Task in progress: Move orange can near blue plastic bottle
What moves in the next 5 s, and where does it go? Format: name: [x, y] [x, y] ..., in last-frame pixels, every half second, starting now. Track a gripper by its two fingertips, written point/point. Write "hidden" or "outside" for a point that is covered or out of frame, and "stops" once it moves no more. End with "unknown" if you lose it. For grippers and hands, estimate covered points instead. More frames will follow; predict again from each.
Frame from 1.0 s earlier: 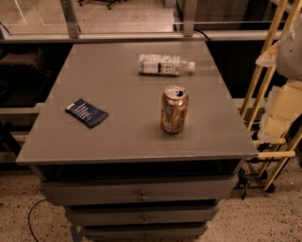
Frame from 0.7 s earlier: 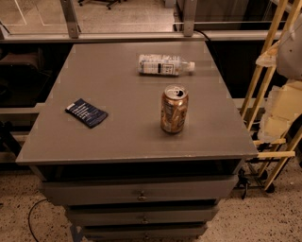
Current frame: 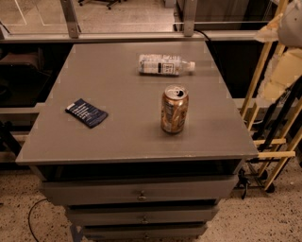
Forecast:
robot gripper with yellow fingers: [261, 103]/[255, 37] [241, 80]/[246, 25] [227, 79]/[238, 28] [215, 80]/[228, 32] [195, 79]/[212, 35] [177, 78]/[197, 38] [165, 75]/[187, 39] [161, 75]/[183, 43] [159, 75]/[177, 50] [161, 71]/[169, 58] [165, 73]/[172, 59]

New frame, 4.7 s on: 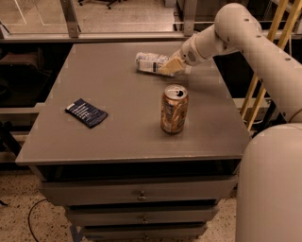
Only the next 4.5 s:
clear plastic bottle with white label: [162, 65] [167, 66] [176, 76] [187, 90] [198, 104] [196, 102] [194, 100] stops
robot gripper with yellow fingers: [160, 71]/[168, 59] [168, 73]/[174, 59] [177, 84]/[182, 68] [188, 98]/[192, 81] [198, 112]/[201, 94] [197, 112]/[201, 92] [197, 111]/[200, 90] [197, 112]/[201, 86] [200, 117]/[204, 78] [206, 119]/[210, 70]

